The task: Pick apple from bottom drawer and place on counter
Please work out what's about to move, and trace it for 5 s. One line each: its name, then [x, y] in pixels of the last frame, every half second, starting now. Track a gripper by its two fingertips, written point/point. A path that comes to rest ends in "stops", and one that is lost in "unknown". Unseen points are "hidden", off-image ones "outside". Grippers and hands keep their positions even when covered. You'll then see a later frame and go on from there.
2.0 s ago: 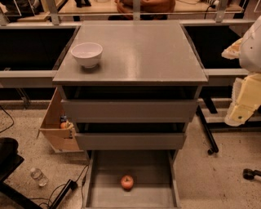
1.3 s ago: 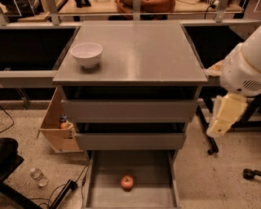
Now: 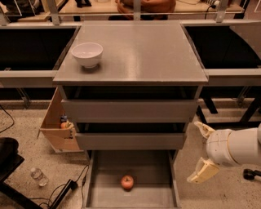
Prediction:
robot gripper with yellow fingers: [195, 123]/[188, 180] [192, 126]/[184, 179] [184, 133]/[173, 178] [178, 139]/[168, 180] [174, 146]/[164, 185] [166, 146]/[157, 183] [159, 147]/[150, 181] [150, 153]/[144, 186] [143, 159]/[138, 191] [136, 162]/[133, 195] [132, 164]/[129, 195]

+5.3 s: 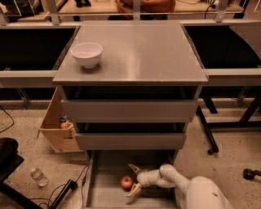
red apple: [127, 182] [127, 182] [127, 182] [127, 182] [127, 182] [136, 171] [148, 165] [152, 176] [153, 183] [154, 183] [161, 166]
robot gripper with yellow fingers: [129, 165]/[127, 196] [125, 171]/[124, 191] [123, 173]/[123, 189] [123, 174]/[123, 189] [123, 174]/[123, 189] [133, 163]/[131, 178] [146, 155]/[142, 171] [148, 165]/[145, 183] [148, 171]/[146, 190] [149, 170]/[147, 190] [157, 153]/[152, 172]

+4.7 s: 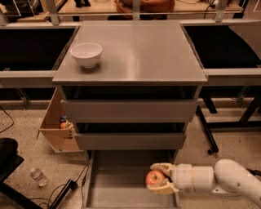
red apple: [155, 180] [164, 159] [168, 134] [169, 115] [170, 110] [180, 82] [184, 51] [176, 42] [169, 33] [165, 40] [162, 46]
robot gripper with yellow fingers: [151, 167]/[148, 187] [161, 146]/[154, 164] [166, 119]/[157, 135] [168, 100]/[157, 114] [169, 95]/[158, 109] [179, 66]/[167, 81] [183, 36]/[171, 49] [177, 27]/[165, 38] [171, 19]/[158, 28] [167, 28]/[154, 35] [164, 34]/[152, 41]

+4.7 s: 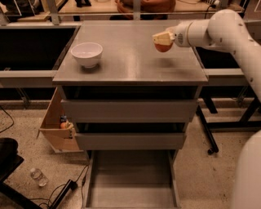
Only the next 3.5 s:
red apple: [164, 43] [162, 47] [160, 52] stops
robot gripper with yellow fingers: [166, 31]/[153, 38] [164, 36]/[151, 42] [162, 40]/[150, 47] [162, 40]/[150, 47] [165, 39]/[147, 50] [168, 37]/[143, 52] [174, 30]/[149, 47] [179, 23]/[156, 41]

